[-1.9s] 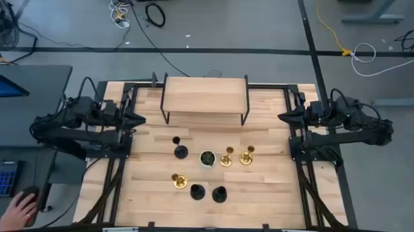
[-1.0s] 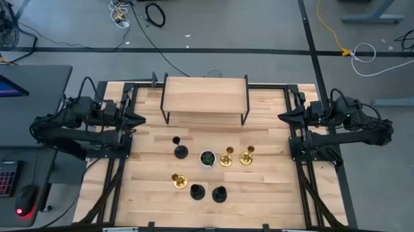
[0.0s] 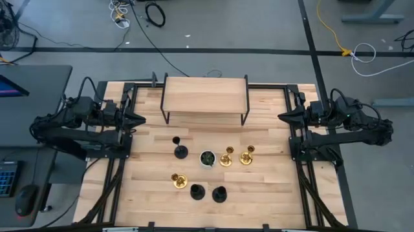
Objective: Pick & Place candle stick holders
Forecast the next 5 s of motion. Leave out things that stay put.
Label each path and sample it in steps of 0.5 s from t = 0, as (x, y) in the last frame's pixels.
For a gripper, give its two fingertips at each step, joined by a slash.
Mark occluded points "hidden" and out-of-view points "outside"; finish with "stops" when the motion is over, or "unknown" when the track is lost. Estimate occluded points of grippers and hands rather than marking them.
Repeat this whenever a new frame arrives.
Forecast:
robot's right gripper: (276, 117)/(276, 116) (277, 106)/(277, 105) (280, 101)/(280, 100) (259, 124)/(259, 123) (255, 140)/(255, 139) (259, 147)/(259, 144) (255, 154)/(254, 149) (251, 154)/(250, 149) (248, 157)/(247, 152) (245, 155)/(245, 151) (243, 152)/(243, 152)

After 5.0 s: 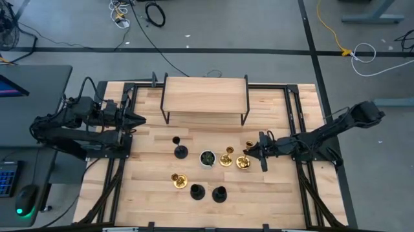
gold candlestick holder: (245, 157) (240, 140) (240, 102) (239, 90) (237, 79) stops
robot's right gripper: (243, 152)/(243, 152) (237, 135)/(237, 135) (238, 97)/(238, 97) (234, 73)/(234, 73) (235, 71)/(235, 71) (235, 71)/(235, 71) (234, 73)/(234, 72) (233, 74)/(235, 71) (238, 76)/(242, 70) (242, 107)/(242, 99) (246, 148)/(244, 140)

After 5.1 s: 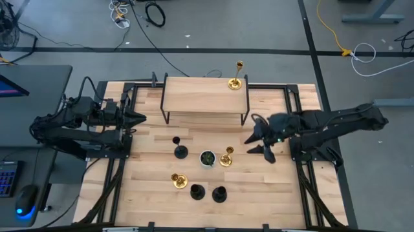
gold candlestick holder: (227, 158) (227, 158) (227, 158) (227, 158) (227, 158) (227, 158) (227, 158) (227, 159) (228, 160) (229, 158) (232, 150)
robot's right gripper: (246, 152)/(245, 144) (242, 160)/(243, 152) (238, 158)/(238, 151) (231, 157)/(231, 149) (225, 157)/(225, 149) (222, 159)/(223, 151) (222, 159)/(223, 151) (222, 156)/(223, 153) (223, 155)/(223, 154) (223, 154)/(223, 154) (228, 145)/(228, 145)

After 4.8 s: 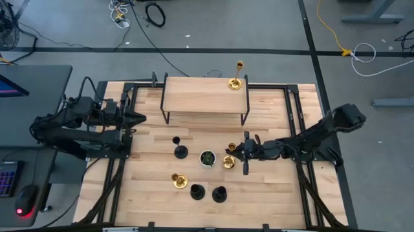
gold candlestick holder: (230, 157) (235, 140) (240, 122) (243, 103) (241, 97) (236, 91) stops
robot's right gripper: (225, 151)/(225, 151) (232, 135)/(232, 135) (239, 114)/(240, 113) (241, 94)/(241, 94) (237, 87)/(238, 87) (234, 81)/(234, 81) (235, 78)/(236, 78) (235, 79)/(235, 79) (233, 79)/(233, 78) stops

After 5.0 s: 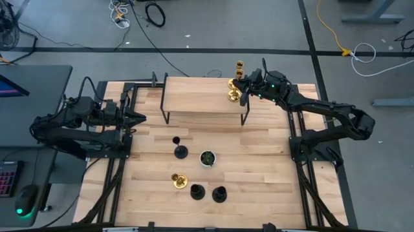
robot's right gripper: (232, 82)/(233, 80) (231, 83)/(234, 79) (232, 86)/(236, 78) (239, 94)/(243, 86) (238, 124)/(238, 114) (242, 156)/(239, 145) (240, 179)/(236, 167) (233, 191)/(230, 179) (225, 198)/(223, 186) (220, 197)/(219, 185) (218, 199)/(217, 187)

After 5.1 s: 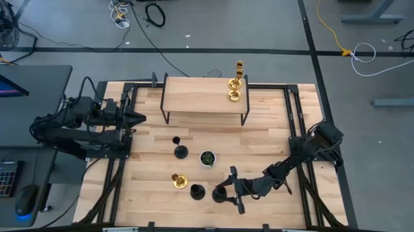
black candlestick holder: (220, 195) (220, 195) (220, 195) (220, 194) (219, 188) (212, 156) (206, 124) (191, 120) stops
robot's left gripper: (147, 118)/(147, 119) (147, 118)/(147, 119) (147, 118)/(147, 119) (147, 118)/(147, 119) (147, 118)/(147, 119) (147, 117)/(147, 118) (151, 114)/(151, 115) (173, 113)/(173, 114) (188, 118)/(188, 122) (190, 115)/(191, 126) (194, 114)/(194, 125)
robot's right gripper: (217, 199)/(215, 188) (216, 198)/(215, 187) (216, 197)/(215, 191) (216, 194)/(216, 193) (215, 188)/(215, 188) (216, 146)/(216, 146) (201, 117)/(201, 117) (185, 114)/(185, 114) stops

